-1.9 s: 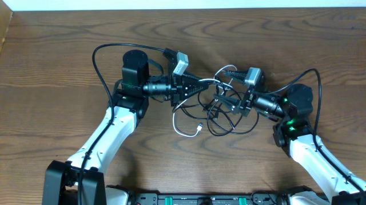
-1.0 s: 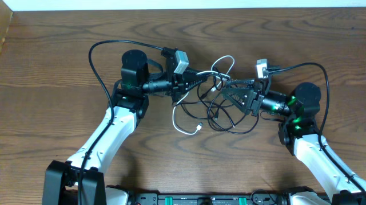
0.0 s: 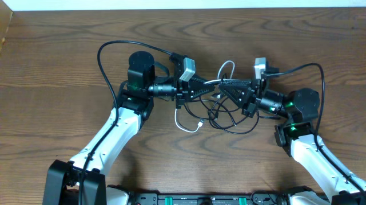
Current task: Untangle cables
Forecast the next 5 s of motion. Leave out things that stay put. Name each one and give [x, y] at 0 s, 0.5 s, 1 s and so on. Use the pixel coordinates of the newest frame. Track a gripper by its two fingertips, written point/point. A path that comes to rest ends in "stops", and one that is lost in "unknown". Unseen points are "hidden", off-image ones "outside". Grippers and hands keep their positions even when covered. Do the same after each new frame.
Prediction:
white cable: [204, 96] [207, 97] [210, 99] [210, 101] [216, 100] [217, 99] [218, 105] [214, 99] [209, 93] [206, 90] [207, 90]
black cable: [232, 110] [235, 109] [240, 108] [241, 108] [242, 108] [242, 106] [248, 108] [243, 107] [239, 106] [236, 105] [234, 105]
black cable: [214, 105] [220, 103] [223, 103] [223, 103] [227, 104] [228, 101] [233, 103] [226, 101] [219, 99] [215, 97] [214, 96]
robot's left gripper: [214, 87]/[214, 88] [213, 91]/[213, 92] [211, 96]/[211, 97] [213, 95]/[213, 95] [226, 99]/[226, 100] [226, 99]/[226, 100] [225, 101]/[225, 102] [225, 102]/[225, 103] [217, 95]/[217, 96] [209, 89]/[209, 90] [210, 86]/[210, 87]
robot's right gripper: [220, 86]/[220, 86] [226, 83]/[226, 83] [231, 78]/[231, 78] [226, 75]/[226, 75] [217, 81]/[217, 81] [220, 79]/[220, 79] [228, 77]/[228, 77] [227, 75]/[227, 74] [232, 67]/[236, 62] [229, 75]/[232, 72] [215, 88]/[217, 86]

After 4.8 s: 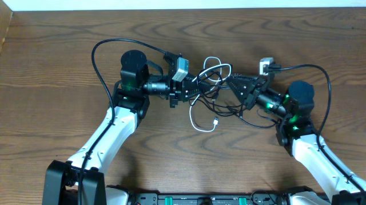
black cable: [236, 105] [231, 106] [228, 107] [230, 107] [232, 106] [232, 106] [234, 105] [237, 105] [241, 103] [242, 100] [241, 97]
black cable: [216, 96] [212, 97] [209, 97] [208, 95] [208, 93] [208, 93] [210, 93] [214, 94] [219, 94] [221, 91] [221, 87]
robot's left gripper: [210, 87]/[210, 88] [210, 85]/[210, 86] [210, 85]/[210, 86] [210, 84]/[210, 85] [205, 77]/[205, 78] [204, 78]/[204, 79] [204, 78]/[204, 79] [204, 78]/[204, 79] [205, 80]/[205, 81] [210, 84]/[210, 85] [213, 86]/[213, 87]
robot's right gripper: [226, 81]/[228, 79] [211, 97]/[213, 96] [212, 92]/[212, 92] [212, 89]/[212, 89] [223, 90]/[223, 90] [223, 92]/[223, 92] [231, 87]/[231, 87] [236, 79]/[236, 79] [242, 74]/[242, 74] [234, 71]/[234, 71] [231, 68]/[231, 68]

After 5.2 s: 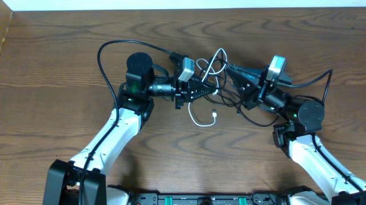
white cable: [207, 82] [208, 81] [208, 83] [209, 85] [210, 86] [212, 87] [213, 88] [211, 88] [209, 88] [203, 86] [199, 85]
black cable: [240, 96] [239, 95] [241, 95] [244, 95] [243, 94] [242, 93] [241, 93] [238, 93] [236, 92] [230, 92] [226, 92]
black cable: [220, 85] [220, 85] [222, 85] [224, 86] [223, 86] [223, 86] [223, 87] [220, 86] [217, 85] [208, 81] [202, 78]
robot's left gripper: [216, 88]/[216, 89] [216, 89]/[216, 90] [221, 95]/[221, 96] [225, 98]/[225, 99] [227, 100]/[227, 101] [227, 100]/[227, 101] [230, 104]/[230, 105] [231, 104]/[231, 105] [228, 98]/[228, 99] [206, 78]/[206, 79] [206, 82]/[206, 83]
robot's right gripper: [228, 69]/[228, 69] [228, 69]/[228, 69] [230, 69]/[230, 69] [222, 74]/[222, 74] [223, 71]/[223, 71] [228, 62]/[228, 62] [233, 59]/[233, 59] [233, 57]/[233, 57] [220, 64]/[220, 63] [210, 78]/[218, 68] [227, 69]/[240, 52]

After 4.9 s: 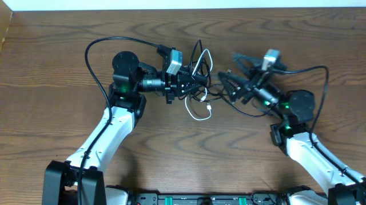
white cable: [199, 84] [200, 86] [204, 90] [210, 97] [216, 104] [218, 107] [193, 107] [168, 114] [164, 116] [169, 111] [174, 105]
black cable: [225, 92] [228, 93] [231, 94] [237, 96] [244, 99] [245, 101] [226, 102] [207, 102] [204, 100] [206, 100] [208, 100]
black cable: [201, 77] [205, 79] [209, 83] [218, 89] [226, 96] [228, 100] [197, 95] [175, 98] [174, 100] [180, 98] [187, 96]
robot's left gripper: [206, 81]/[206, 82] [208, 87]/[207, 88] [212, 96]/[212, 97] [224, 108]/[224, 109] [224, 109]/[224, 111] [226, 112]/[226, 113] [183, 91]/[184, 91] [154, 87]/[155, 87] [152, 96]/[153, 97] [180, 105]/[181, 106] [168, 81]/[169, 82]
robot's right gripper: [222, 72]/[235, 56] [221, 82]/[231, 62] [223, 80]/[233, 60] [227, 77]/[245, 49] [235, 64]/[256, 41] [232, 62]/[251, 45] [231, 63]/[249, 48] [229, 65]/[247, 52] [223, 72]/[239, 59] [213, 83]/[228, 64] [211, 89]/[224, 71]

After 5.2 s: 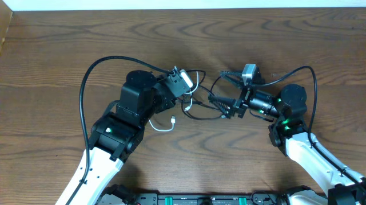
white cable: [176, 102] [184, 104] [193, 106] [199, 99] [205, 95] [196, 92] [196, 87] [197, 77] [185, 74] [180, 74] [182, 71]
black cable: [209, 100] [215, 99] [221, 99] [230, 95] [239, 87] [228, 91] [221, 86] [218, 82] [208, 80] [198, 85] [198, 89]
black cable: [190, 95] [196, 97] [201, 100] [210, 95] [213, 96] [198, 102] [198, 95] [198, 77] [183, 73] [176, 77] [176, 76]
robot's left gripper: [170, 73]/[170, 74] [189, 78]/[190, 79] [194, 79]/[195, 80] [188, 80]/[188, 81] [186, 81]/[186, 82] [175, 70]/[176, 71] [189, 54]/[190, 55] [193, 44]/[194, 45] [164, 38]/[166, 39] [174, 44]/[175, 45] [173, 41]/[174, 42]
robot's right gripper: [209, 98]/[219, 77] [196, 116]/[201, 89] [195, 103]/[195, 103] [233, 71]/[233, 71] [295, 62]/[295, 62] [306, 67]/[310, 66] [275, 74]/[278, 70] [228, 88]/[230, 85] [223, 85]/[231, 88] [203, 96]/[211, 108] [196, 109]/[207, 126]

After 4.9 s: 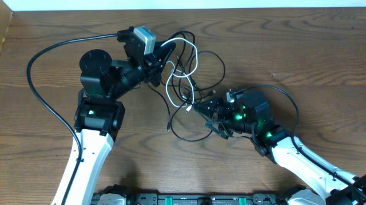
white cable: [182, 72] [180, 67] [161, 63] [143, 60] [125, 56] [104, 63] [57, 72] [34, 82] [118, 75] [175, 87] [189, 95]
black cable: [198, 89] [197, 88] [194, 83] [190, 77] [186, 71] [179, 72] [152, 91] [93, 98] [116, 99] [130, 85] [130, 73]
black cable: [177, 77] [174, 72] [162, 68] [149, 63] [136, 59] [117, 60] [68, 83] [35, 100] [89, 91] [113, 97] [119, 98]
robot's left gripper: [174, 42]/[175, 43] [170, 34]/[171, 35] [167, 20]/[168, 21] [120, 7]/[121, 7] [58, 14]/[59, 14] [32, 20]/[33, 20] outside outside [111, 38]/[111, 38] [186, 73]/[187, 73] [193, 85]/[208, 91]
robot's right gripper: [195, 106]/[205, 123] [200, 117]/[213, 134] [213, 120]/[230, 135] [249, 115]/[263, 133] [293, 105]/[299, 126] [298, 103]/[302, 125] [312, 105]/[314, 130] [314, 105]/[315, 130] [306, 103]/[310, 125] [305, 102]/[309, 124] [302, 101]/[307, 122]

